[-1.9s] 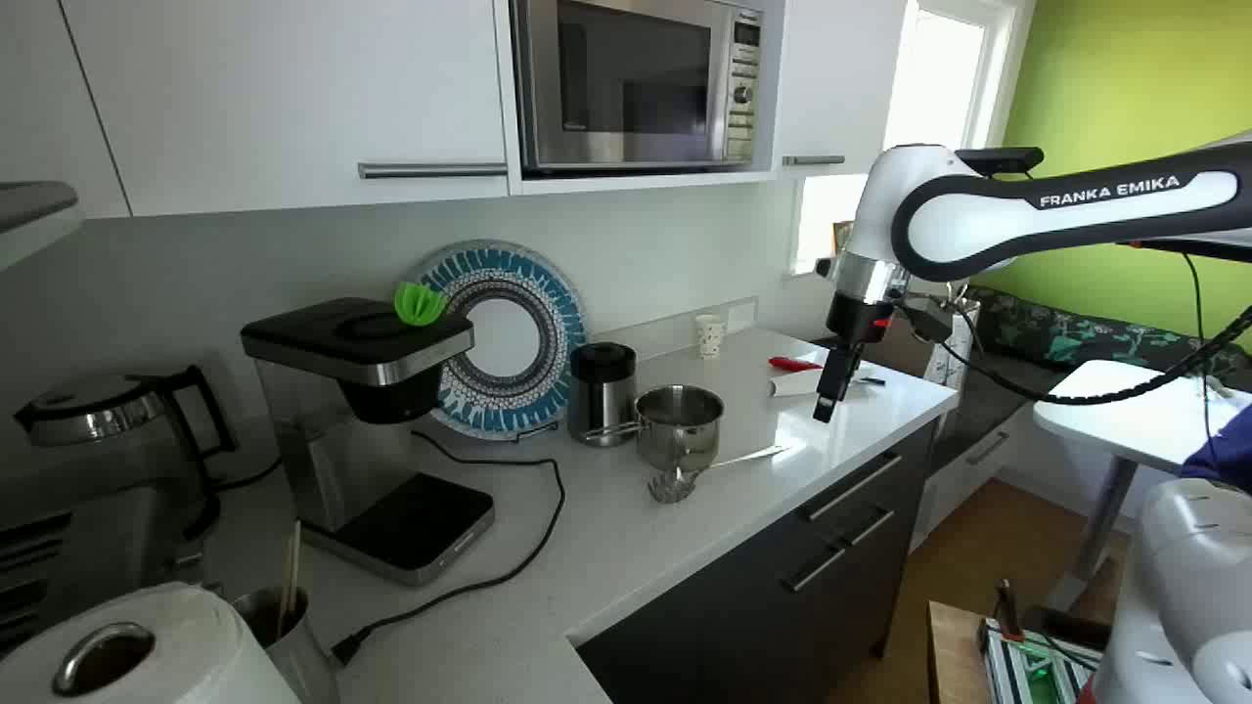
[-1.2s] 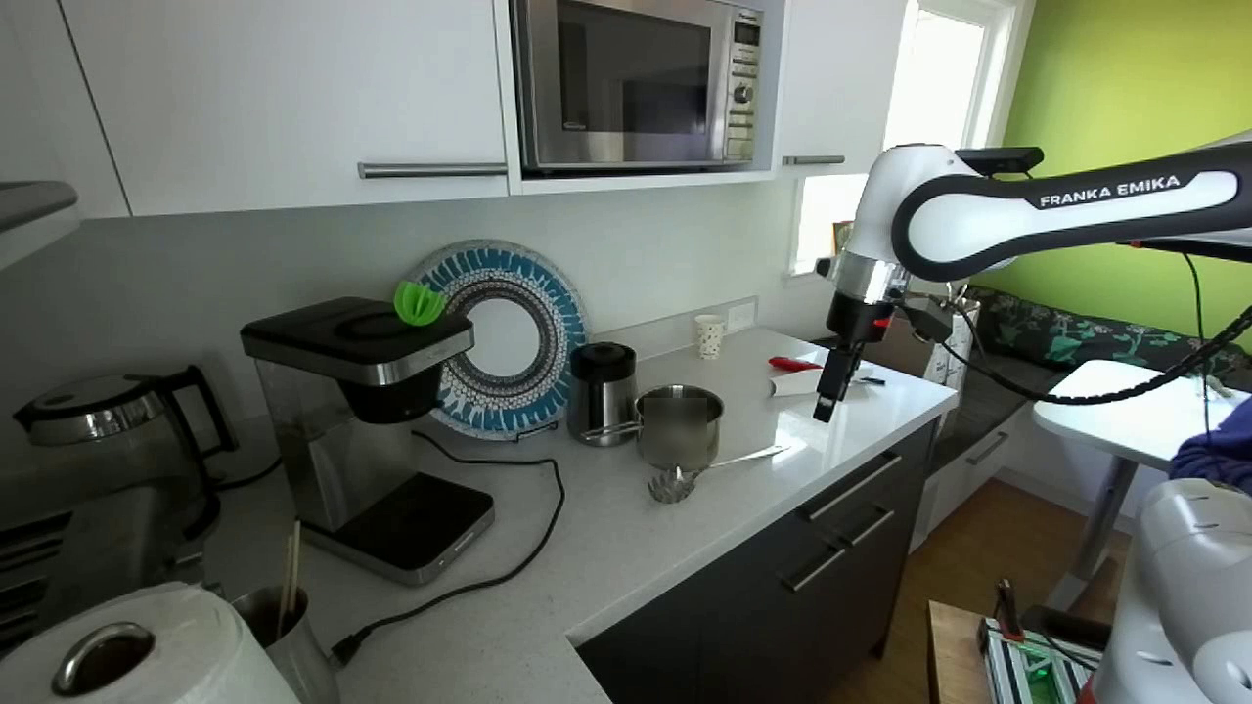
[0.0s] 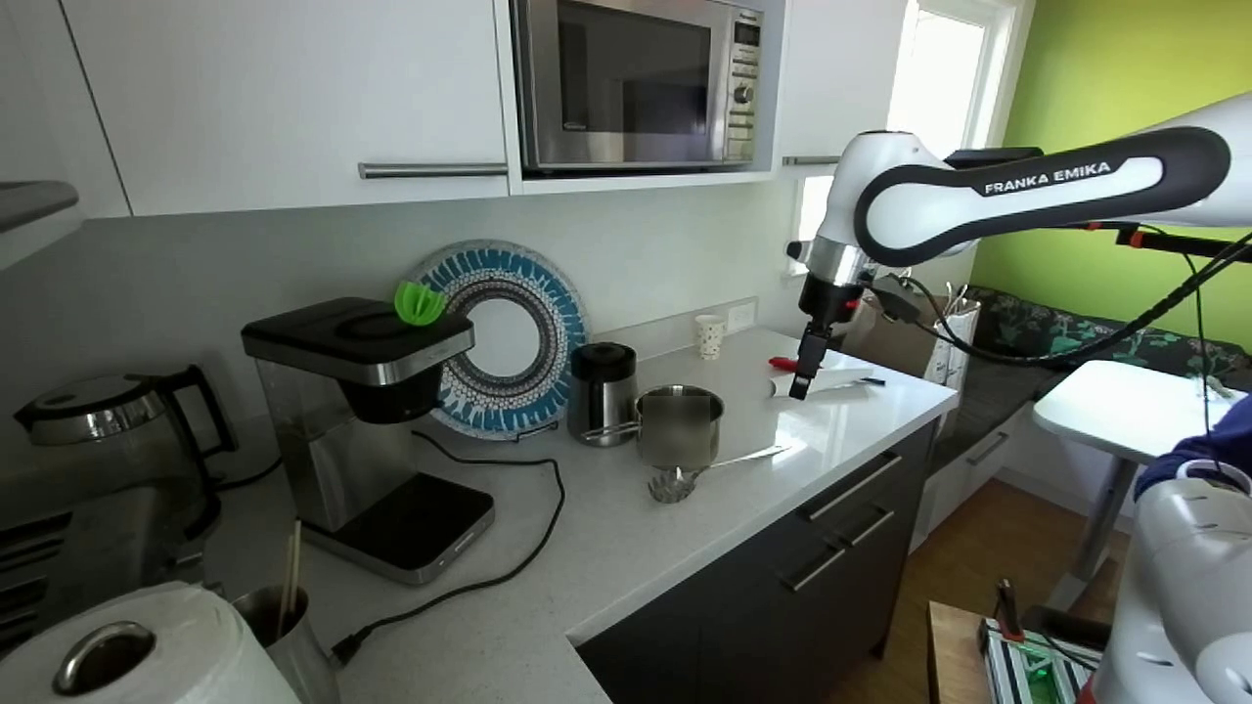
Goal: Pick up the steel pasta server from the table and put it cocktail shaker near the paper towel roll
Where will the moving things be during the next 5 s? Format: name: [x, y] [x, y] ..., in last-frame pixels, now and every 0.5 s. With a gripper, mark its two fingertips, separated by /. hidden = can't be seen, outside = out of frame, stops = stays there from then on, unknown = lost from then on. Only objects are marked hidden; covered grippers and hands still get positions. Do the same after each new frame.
gripper: [804, 375]/[797, 398] [795, 389]/[792, 406] [793, 417]/[786, 434] [788, 423]/[798, 450] [782, 425]/[801, 457] [749, 429]/[779, 460] [726, 437]/[755, 468] [713, 442]/[725, 459] [709, 438]/[722, 460] [724, 453]/[738, 484] [726, 450]/[734, 475]

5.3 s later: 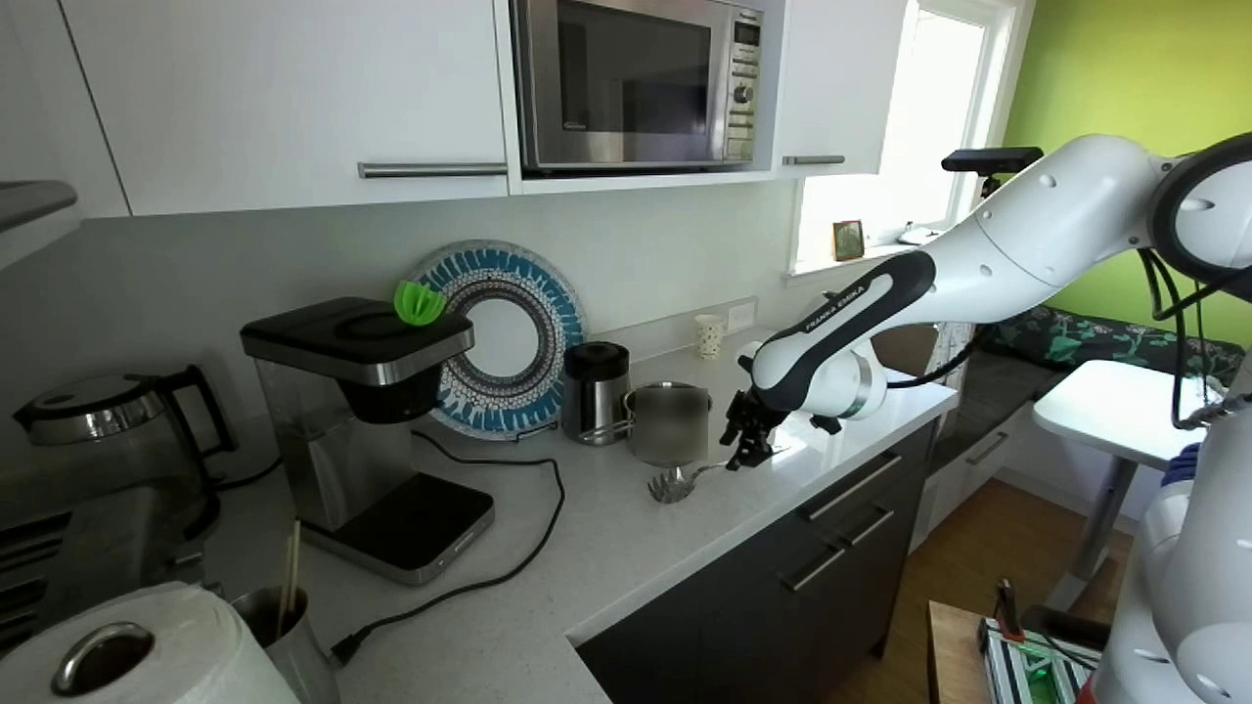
steel pasta server: [712, 469] [705, 464] [701, 460] [700, 460] [700, 460] [700, 460] [698, 458] [698, 464] [693, 457] [685, 448] [657, 422]
gripper: [723, 446]/[731, 470] [716, 450]/[720, 466] [712, 460]/[713, 461] [713, 459]/[719, 475] [717, 444]/[730, 481] [711, 437]/[720, 470] [710, 450]/[713, 462] [708, 465]/[708, 466] [705, 456]/[706, 458] [706, 448]/[707, 450] [663, 442]/[664, 444]

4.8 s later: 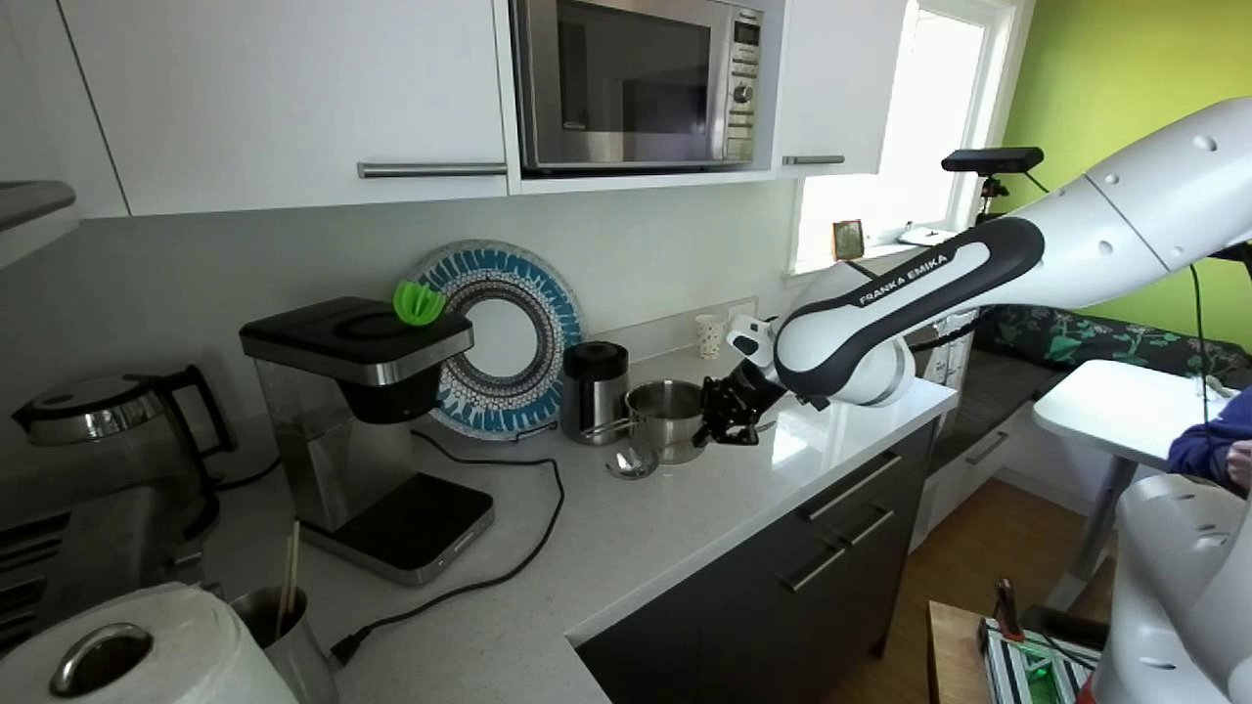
steel pasta server: [679, 446] [625, 386] [570, 327] [530, 268] [510, 263] [478, 251] [426, 268] [395, 310] [290, 360] [218, 398] [205, 450]
gripper: [696, 445]/[697, 446] [607, 422]/[608, 424] [564, 335]/[564, 337] [528, 300]/[529, 302] [516, 305]/[516, 307] [468, 302]/[469, 303] [415, 316]/[415, 318] [389, 352]/[389, 353] [282, 397]/[282, 398] [208, 434]/[207, 435] [201, 476]/[200, 477]

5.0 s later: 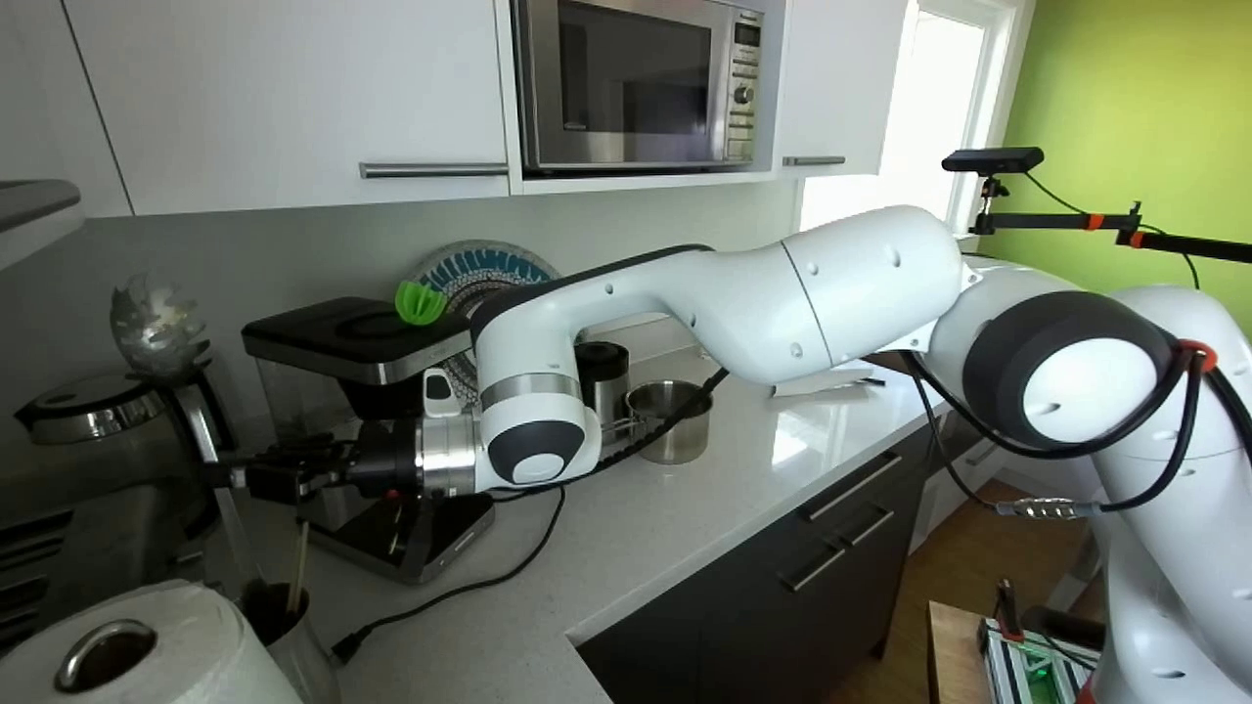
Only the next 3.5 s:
steel pasta server: [205, 450] [185, 485] [171, 520] [179, 547] [189, 565] [197, 580] [193, 586] [192, 590]
steel cocktail shaker: [288, 655] [288, 655] [289, 655] [296, 655] [309, 652] [319, 649] stops
wooden chopsticks: [293, 598] [295, 601] [292, 605] [306, 608] [319, 607] [328, 605] [327, 600] [328, 594]
gripper: [201, 476]/[200, 477] [183, 522]/[181, 524] [176, 557]/[174, 559] [201, 590]/[200, 592] [238, 589]/[234, 600] [249, 580]/[242, 602] [247, 564]/[242, 584] [335, 479]/[331, 536]

